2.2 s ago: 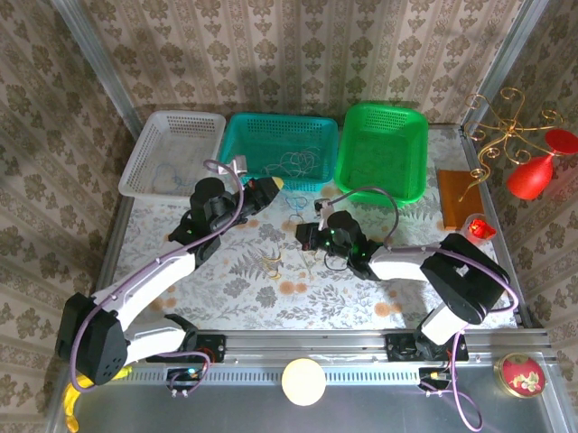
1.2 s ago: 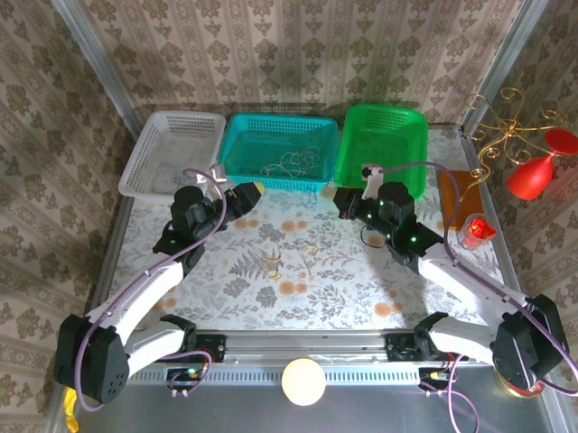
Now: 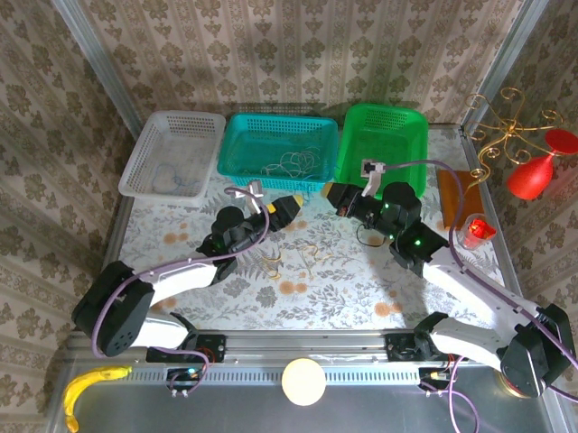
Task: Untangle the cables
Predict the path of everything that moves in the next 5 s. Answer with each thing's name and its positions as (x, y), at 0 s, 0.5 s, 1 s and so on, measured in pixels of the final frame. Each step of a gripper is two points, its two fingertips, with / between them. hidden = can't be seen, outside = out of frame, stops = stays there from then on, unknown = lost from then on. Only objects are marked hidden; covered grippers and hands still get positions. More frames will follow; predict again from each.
blue cable: (308, 189) (306, 189) (305, 189) (306, 199) (314, 226) (309, 215) (298, 208) (294, 206) (302, 183) (302, 185) (299, 196)
robot's left gripper: (288, 203)/(301, 198) (287, 198)/(298, 193) (290, 189)/(291, 189) (285, 181)/(285, 181) (273, 161)/(273, 161) (266, 187)/(275, 188) (275, 202)/(289, 211) (293, 207)/(297, 210) (299, 213)/(303, 216) (299, 216)/(299, 216) (270, 189)/(270, 189)
robot's right gripper: (326, 186)/(326, 186) (319, 191)/(319, 191) (327, 192)/(327, 192) (343, 202)/(343, 202) (329, 230)/(329, 230) (320, 203)/(321, 203) (308, 201)/(309, 201) (300, 197)/(301, 197) (305, 168)/(306, 168) (320, 167)/(320, 167) (333, 222)/(334, 222)

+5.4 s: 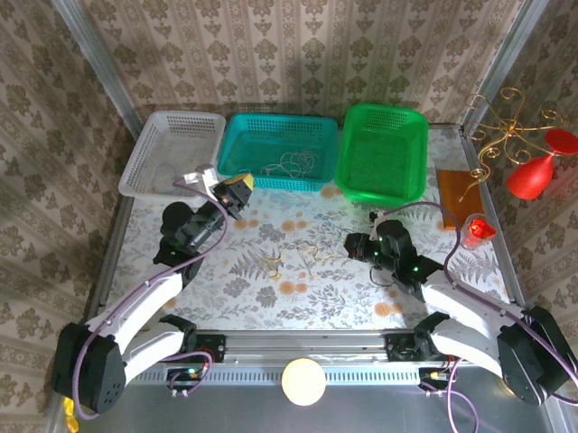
blue cable: (296, 204) (281, 194) (239, 169) (196, 165) (191, 168) (187, 172) (184, 173) stops
short yellow cable: (312, 254) (312, 254) (312, 254) (312, 254) (312, 254) (312, 254) (312, 254) (311, 254) (310, 254) (307, 220) (302, 185)
robot's left gripper: (250, 176)/(251, 176) (241, 163)/(242, 163) (187, 106)/(188, 106) (137, 99)/(138, 99) (129, 101)/(130, 100) (131, 141)/(154, 126) (158, 135)/(184, 124) (231, 188)/(258, 186) (234, 195)/(262, 194) (239, 200)/(265, 202) (266, 191)/(284, 199)
robot's right gripper: (346, 239)/(346, 239) (341, 232)/(342, 232) (333, 229)/(340, 231) (328, 220)/(340, 223) (330, 223)/(343, 226) (330, 223)/(343, 226) (329, 236)/(343, 237) (327, 258)/(340, 261) (319, 253)/(329, 257) (320, 219)/(321, 219) (320, 183)/(320, 183)

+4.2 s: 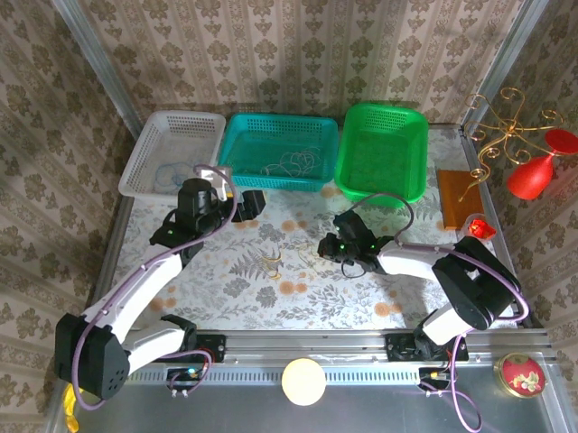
short yellow cable: (310, 254) (305, 197) (301, 186) (304, 185) (307, 162) (317, 138) (333, 133) (346, 143) (355, 159) (365, 174) (367, 177)
robot's left gripper: (234, 195)/(261, 194) (249, 200)/(272, 204) (273, 188)/(289, 195) (295, 183)/(299, 185) (295, 174)/(295, 174) (271, 135)/(284, 134) (251, 125)/(266, 122) (245, 146)/(265, 141) (250, 157)/(274, 156) (239, 189)/(264, 185) (225, 211)/(250, 204)
robot's right gripper: (321, 249)/(321, 249) (321, 192)/(322, 192) (318, 184)/(319, 184) (318, 186)/(318, 187) (335, 165)/(336, 166) (339, 128)/(339, 129) (353, 125)/(354, 125) (371, 136)/(372, 136) (366, 155)/(383, 156) (341, 175)/(356, 176) (290, 234)/(303, 232)

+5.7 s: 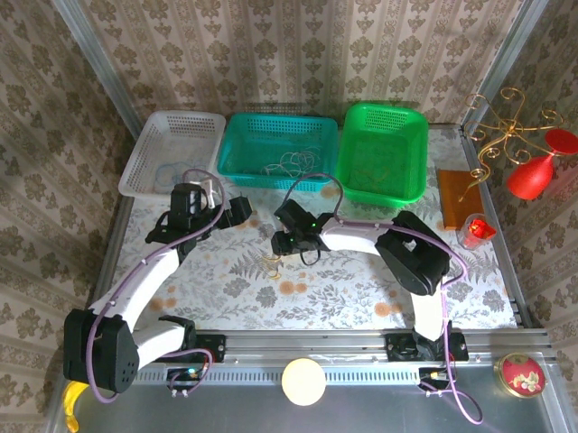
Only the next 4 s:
curly yellow cable: (272, 263) (273, 265) (296, 214) (306, 189) (349, 178) (366, 180) (366, 177) (365, 174) (365, 171)
robot's left gripper: (222, 212)/(247, 205) (229, 214)/(253, 209) (274, 204)/(289, 207) (302, 194)/(305, 195) (302, 196)/(303, 196) (269, 192)/(269, 192) (222, 193)/(228, 192) (159, 198)/(194, 192) (169, 216)/(201, 213)
robot's right gripper: (277, 247)/(287, 245) (281, 237)/(282, 237) (296, 189)/(297, 189) (317, 167)/(318, 167) (369, 149)/(370, 150) (386, 156)/(387, 156) (376, 151)/(403, 159) (380, 192)/(412, 198) (385, 192)/(418, 194)

